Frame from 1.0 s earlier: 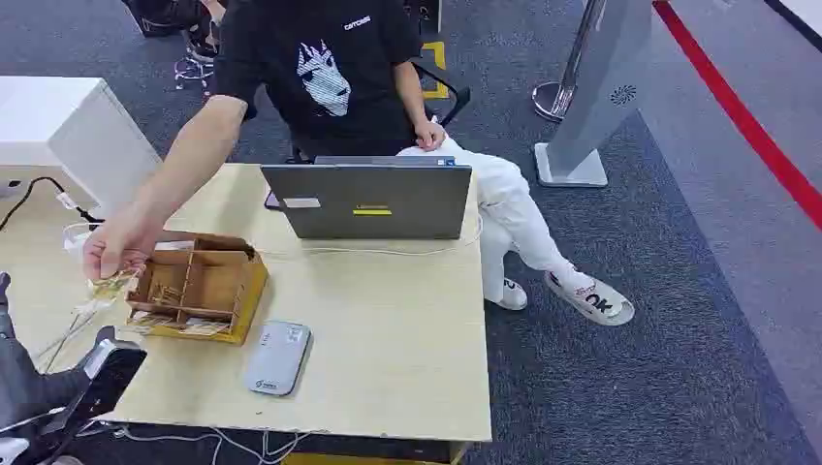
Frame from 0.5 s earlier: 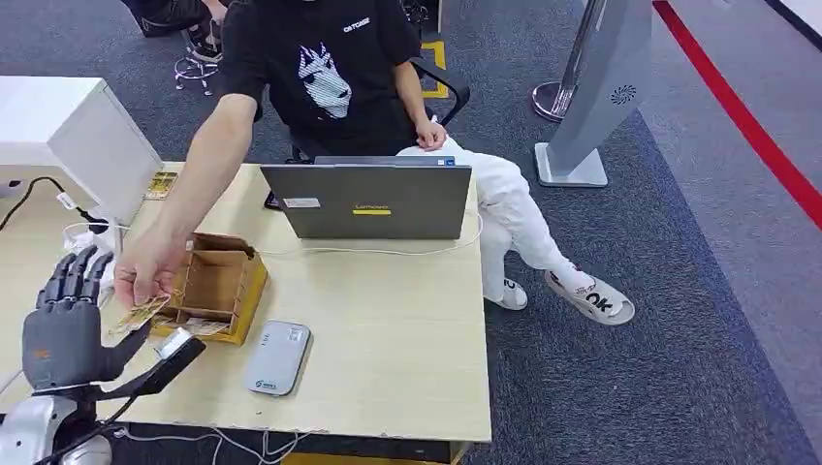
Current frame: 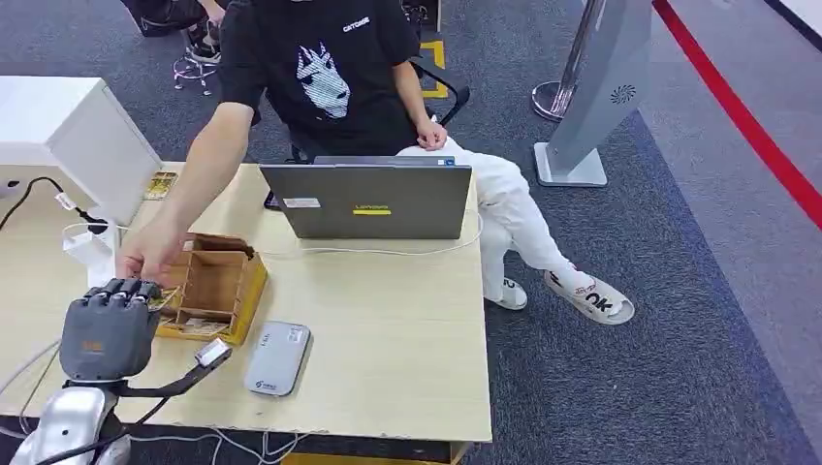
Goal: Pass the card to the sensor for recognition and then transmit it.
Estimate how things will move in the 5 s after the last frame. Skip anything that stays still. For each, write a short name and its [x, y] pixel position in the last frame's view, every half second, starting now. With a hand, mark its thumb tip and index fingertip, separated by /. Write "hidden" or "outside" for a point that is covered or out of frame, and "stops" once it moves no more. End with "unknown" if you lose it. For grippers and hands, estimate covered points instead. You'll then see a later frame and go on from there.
gold patterned card: [154, 304] [236, 312] [269, 340] [278, 343] [240, 295] [235, 265] [241, 244] [252, 234] [254, 233] stops
gold patterned card: hidden [145, 322] [145, 322] [145, 322] [145, 322] [145, 322] [145, 322] [145, 322] [145, 322] [155, 319] [171, 314]
grey robot hand: [157, 312]/[153, 290] [238, 320]/[244, 303] [269, 344]/[280, 329] [275, 348]/[287, 332] [232, 298]/[240, 281] [233, 313]/[238, 277] [249, 348]/[251, 287] [243, 365]/[237, 294] [216, 361]/[209, 289] [200, 346]/[196, 291] [193, 327]/[193, 300]
human hand on the left: [167, 279]/[148, 289] [229, 175]/[227, 170] [239, 183]/[234, 189] [234, 180]/[227, 187] [231, 233]/[218, 246] [234, 240]/[219, 252] [237, 232]/[223, 242] [248, 230]/[234, 238] [250, 229]/[238, 238] [242, 228]/[225, 240] [228, 228]/[201, 244]
human hand on the right: [428, 145]/[437, 145] [452, 145]/[461, 145] stops

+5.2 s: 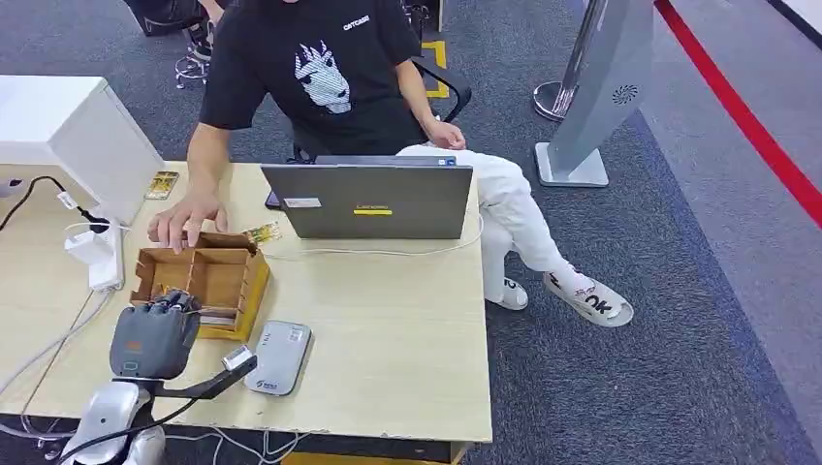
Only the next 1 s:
gold patterned card: [177, 312] [195, 275] [212, 288]
grey robot hand: [190, 319]/[191, 303] [187, 280]/[182, 249] [194, 283]/[177, 215]
human hand on the left: [222, 227]/[191, 245] [220, 239]/[192, 255] [217, 267]/[195, 279]

